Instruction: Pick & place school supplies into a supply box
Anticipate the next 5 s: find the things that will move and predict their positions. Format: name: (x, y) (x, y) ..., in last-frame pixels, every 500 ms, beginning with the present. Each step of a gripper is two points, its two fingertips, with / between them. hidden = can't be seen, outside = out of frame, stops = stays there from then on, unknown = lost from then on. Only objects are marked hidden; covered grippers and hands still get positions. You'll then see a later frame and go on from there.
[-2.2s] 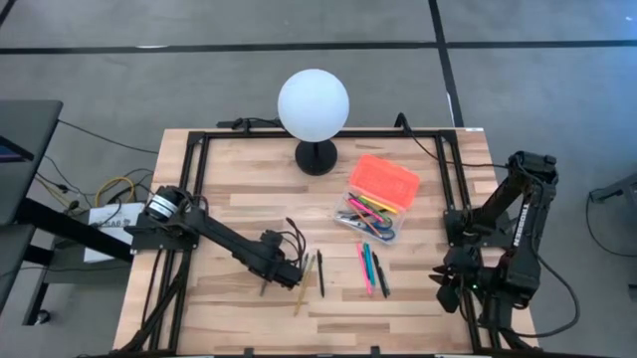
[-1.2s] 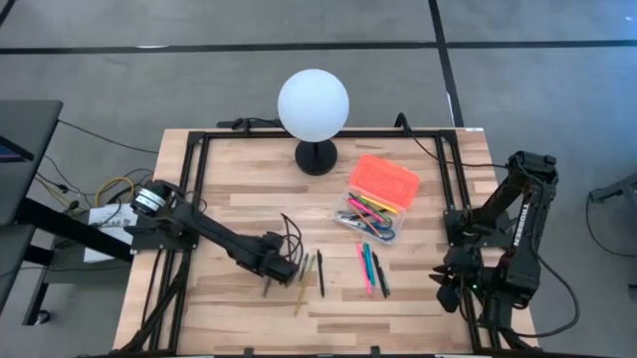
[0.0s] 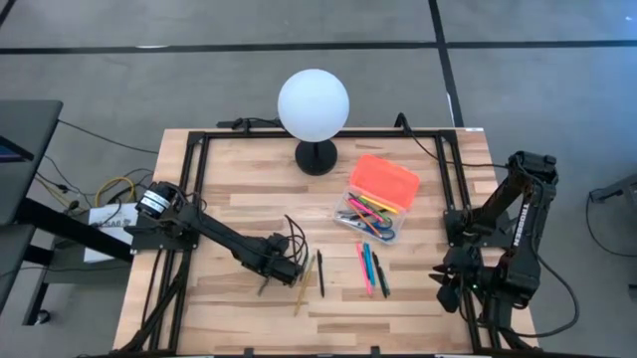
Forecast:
silver pen: (269, 277) (297, 256) (326, 235) hidden hidden hidden (356, 218) stops
robot's left gripper: (278, 265)/(279, 266) (295, 265)/(295, 265) (342, 236)/(342, 237) (360, 206)/(360, 207) (360, 202)/(360, 203) (361, 208)/(361, 209) (363, 204)/(362, 207) (359, 209)/(359, 217) (325, 223)/(325, 230) (320, 223)/(320, 230) (320, 223)/(320, 230)
robot's right gripper: (431, 275)/(434, 270) (431, 275)/(434, 270) (430, 276)/(433, 270) (419, 269)/(423, 265) (404, 257)/(410, 254) (402, 256)/(407, 254) (402, 256)/(407, 253) (399, 260)/(404, 258) (385, 279)/(391, 277) (385, 285)/(391, 283) (388, 286)/(394, 284)

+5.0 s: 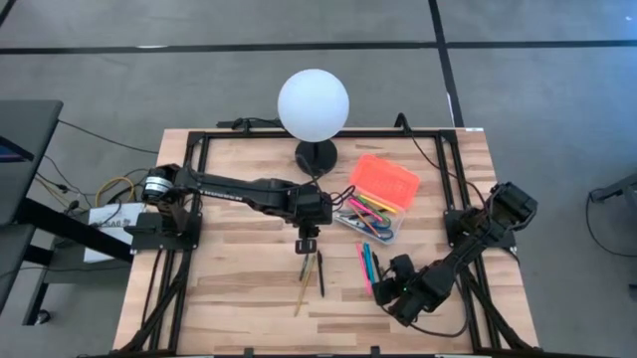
robot's left gripper: (320, 223)/(320, 230) (320, 223)/(320, 230) (320, 221)/(320, 228) (319, 222)/(320, 228) (319, 221)/(319, 228) (311, 210)/(312, 216) (301, 220)/(302, 227) (290, 230)/(291, 237) (288, 230)/(290, 237) (291, 246)/(295, 251) (294, 260)/(298, 264)
robot's right gripper: (388, 286)/(394, 284) (400, 285)/(402, 285) (414, 295)/(415, 294) (414, 297)/(415, 297) (416, 297)/(416, 297) (407, 279)/(407, 279) (393, 233)/(393, 233) (386, 216)/(386, 216) (384, 214)/(386, 211) (383, 223)/(386, 217) (397, 230)/(400, 224)

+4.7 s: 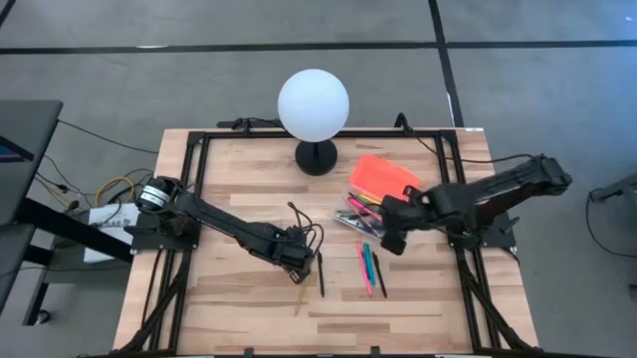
robot's left gripper: (291, 255)/(295, 260) (298, 259)/(302, 263) (302, 259)/(307, 263) (301, 261)/(306, 265) (296, 264)/(301, 268) (285, 264)/(288, 270) (286, 263)/(286, 264) (287, 258)/(287, 259) (301, 248)/(301, 248) (344, 219)/(344, 219) (359, 216)/(359, 216)
robot's right gripper: (386, 225)/(389, 219) (407, 235)/(409, 228) (413, 245)/(416, 238) (412, 248)/(415, 241) (412, 248)/(415, 241) (412, 247)/(415, 241) (412, 248)/(415, 242) (411, 248)/(415, 241) (411, 249)/(414, 243) (407, 246)/(411, 240) (404, 244)/(408, 238)

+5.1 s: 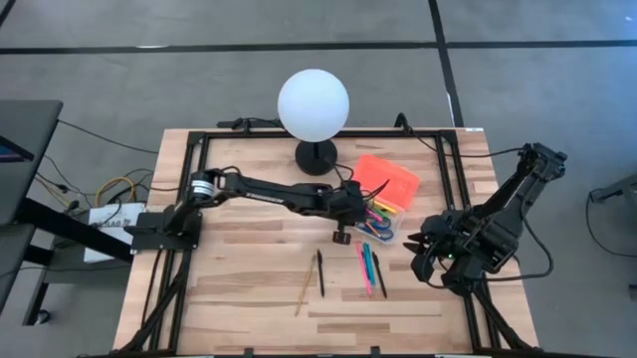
robot's left gripper: (361, 214)/(361, 215) (358, 208)/(357, 212) (353, 206)/(352, 212) (325, 229)/(325, 235) (321, 233)/(320, 239) (300, 230)/(301, 236) (277, 233)/(279, 238) stops
robot's right gripper: (404, 244)/(408, 239) (404, 245)/(407, 240) (400, 261)/(403, 256) (393, 273)/(398, 270) (382, 282)/(388, 279) (383, 279)/(389, 276) (382, 278)/(388, 275) (381, 279)/(387, 277) stops

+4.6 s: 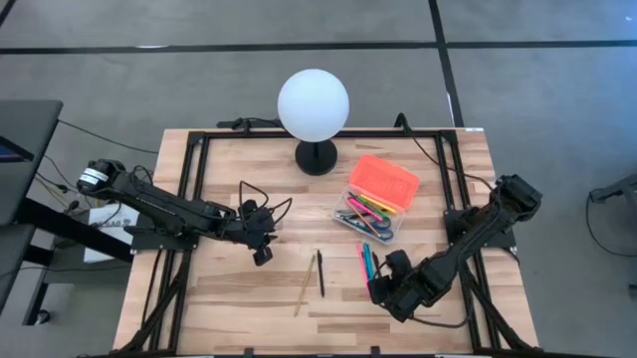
black pen: (379, 274) (379, 274) (379, 274) hidden (380, 273) (381, 269) (382, 265) (380, 244) (371, 224) hidden hidden
robot's right gripper: (384, 286)/(390, 284) (380, 281)/(386, 280) (381, 279)/(387, 277) (383, 281)/(387, 280) (385, 281)/(386, 281) (385, 281)/(386, 281) (385, 269)/(385, 269) (385, 243)/(386, 243) (375, 216)/(376, 216) stops

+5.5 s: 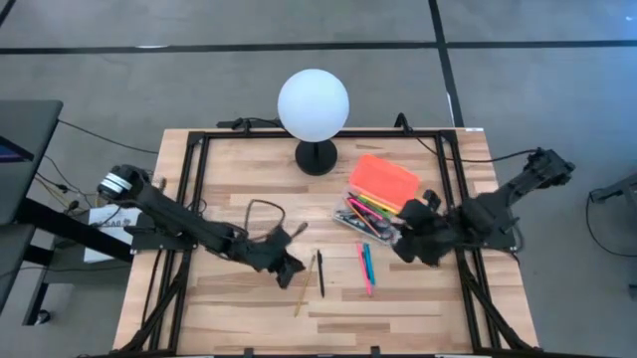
yellow wooden pencil: (305, 285) (305, 285) (305, 285) (305, 284) (306, 282) (307, 280) (308, 277) (312, 271) (326, 254) (320, 232) (295, 210)
robot's left gripper: (303, 263)/(305, 266) (308, 270)/(311, 274) (308, 272)/(312, 276) (305, 275)/(311, 281) (296, 274)/(300, 276) (293, 271)/(294, 272) (283, 265)/(283, 266) (285, 267)/(285, 267) (300, 254)/(300, 254) (305, 233)/(305, 233) (286, 208)/(286, 209)
robot's right gripper: (391, 224)/(395, 217) (416, 233)/(420, 226) (421, 239)/(424, 232) (422, 238)/(425, 231) (422, 238)/(425, 231) (422, 238)/(425, 231) (422, 238)/(425, 231) (422, 238)/(425, 231) (421, 239)/(424, 232) (420, 242)/(423, 235) (418, 245)/(421, 238)

